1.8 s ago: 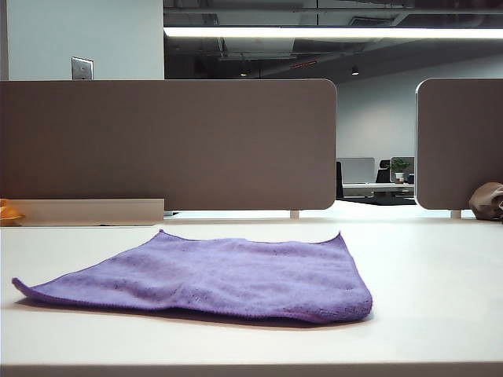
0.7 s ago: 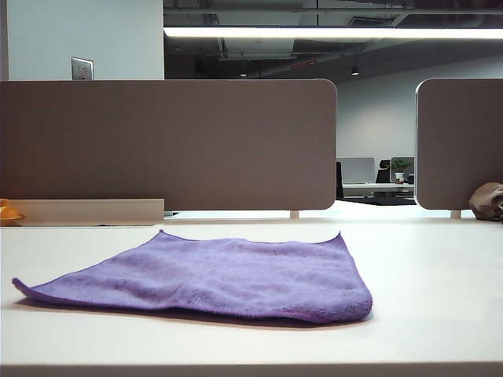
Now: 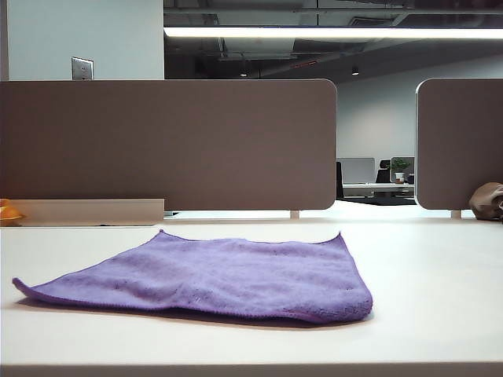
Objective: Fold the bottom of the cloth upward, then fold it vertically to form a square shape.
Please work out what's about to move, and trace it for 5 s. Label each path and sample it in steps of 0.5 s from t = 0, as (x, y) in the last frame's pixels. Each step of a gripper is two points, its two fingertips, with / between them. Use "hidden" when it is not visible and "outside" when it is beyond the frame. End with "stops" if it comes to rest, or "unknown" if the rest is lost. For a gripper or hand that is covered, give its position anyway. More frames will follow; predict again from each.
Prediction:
robot's left gripper: outside outside (4, 53)/(6, 51) (26, 137)/(31, 133) (51, 136)/(55, 133) (97, 109)/(101, 105) (123, 161)/(126, 159) (125, 202)/(134, 199) (133, 195)/(143, 192) (156, 209)/(165, 204) (156, 228)/(165, 223)
robot's right gripper: outside outside (466, 91)/(467, 93) (387, 176)/(389, 178) (350, 147)/(352, 149) (344, 160)/(352, 163) (335, 191)/(349, 195) (342, 211)/(357, 214) (339, 233)/(355, 236) (335, 232)/(350, 235) (334, 232)/(350, 235)

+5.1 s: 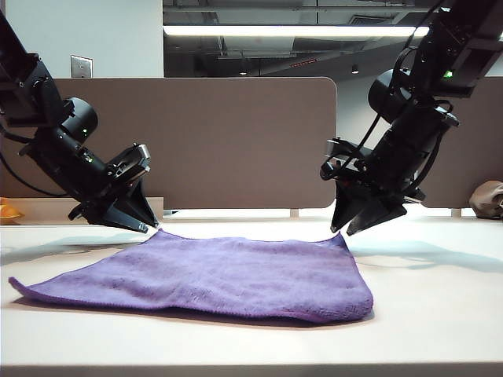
purple cloth: (222, 277) (222, 277) (222, 277) (222, 277) (222, 276) (222, 275) (221, 274) (221, 267) (220, 262) (219, 251) (215, 243)
robot's left gripper: (155, 229)/(165, 224) (157, 238)/(166, 232) (166, 239)/(175, 233) (170, 239)/(173, 237) (170, 236)/(171, 235) (172, 233)/(173, 233) (173, 219)/(174, 218) (169, 205)/(170, 204) (162, 194)/(163, 193) (149, 177)/(150, 176) (129, 155)/(130, 154)
robot's right gripper: (334, 232)/(349, 235) (332, 231)/(347, 234) (332, 234)/(347, 237) (336, 245)/(343, 247) (337, 244)/(339, 244) (330, 235)/(332, 236) (326, 228)/(327, 229) (323, 213)/(325, 214) (323, 196)/(324, 197) (329, 179)/(330, 180) (326, 179)/(328, 180)

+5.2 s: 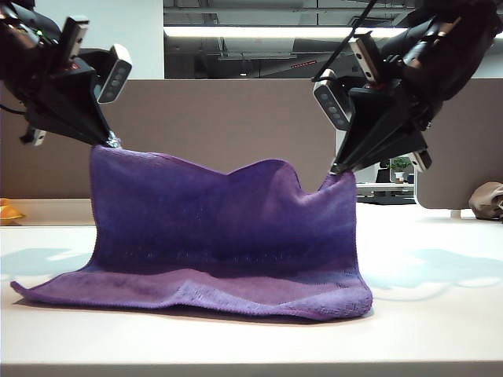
purple cloth: (212, 240) (211, 254) (207, 266) (203, 266) (187, 257) (202, 285) (196, 286) stops
robot's left gripper: (120, 150)/(121, 149) (101, 176)/(102, 175) (90, 212)/(91, 211) (84, 218)/(98, 199) (89, 189)/(112, 147) (70, 186)/(93, 163) (95, 165)/(99, 160) (96, 162)/(97, 161) (96, 163)/(97, 161) (108, 148)/(109, 146) (102, 159)/(103, 157)
robot's right gripper: (333, 176)/(334, 178) (341, 177)/(342, 179) (343, 214)/(344, 216) (342, 219)/(357, 242) (353, 231)/(372, 254) (324, 212)/(342, 238) (326, 241)/(344, 254) (343, 246)/(370, 258) (345, 246)/(372, 260) (345, 260)/(372, 273) (348, 263)/(359, 269)

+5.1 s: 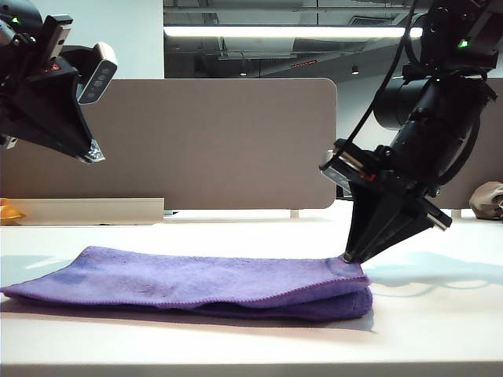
purple cloth: (196, 286) (197, 283) (198, 278) (192, 273) (175, 259) (159, 258) (134, 260) (112, 257) (96, 259) (91, 259) (90, 259)
robot's left gripper: (100, 162)/(103, 158) (90, 192)/(93, 188) (91, 194)/(94, 190) (84, 213)/(88, 210) (89, 217)/(92, 214) (92, 167)/(95, 164) (66, 122)/(69, 119) (58, 110)/(60, 107) (54, 102)/(57, 98) (51, 92)/(54, 89) (36, 78)/(39, 75)
robot's right gripper: (347, 262)/(353, 266) (340, 259)/(342, 260) (326, 222)/(327, 223) (276, 206)/(278, 207) (247, 167)/(249, 169) (188, 189)/(189, 191) (125, 161)/(126, 163) (59, 181)/(61, 182) (41, 185)/(43, 187) stops

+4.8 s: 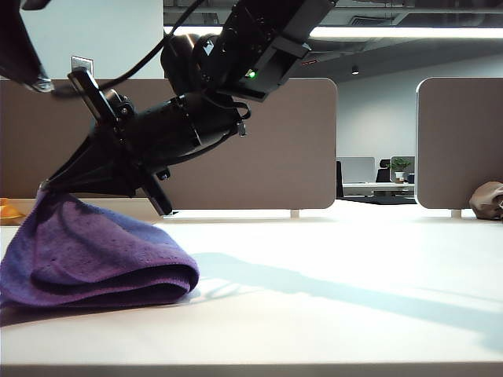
purple cloth: (90, 259) (90, 259) (105, 276) stops
robot's left gripper: (44, 86)/(47, 83) (31, 58)/(34, 55) (27, 49)/(31, 46) (19, 42)/(21, 40) (16, 19)/(17, 18) outside outside outside stops
robot's right gripper: (38, 188)/(39, 189) (37, 186)/(40, 190) (31, 178)/(43, 194) (128, 176)/(129, 177) (185, 113)/(186, 114) (199, 42)/(200, 42) outside outside outside outside outside

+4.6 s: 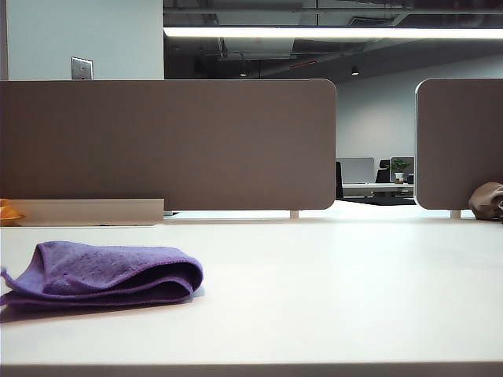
robot's right gripper: outside outside outside outside outside (481, 92)/(482, 93) (479, 158)/(480, 158) (480, 164)/(482, 164) stops

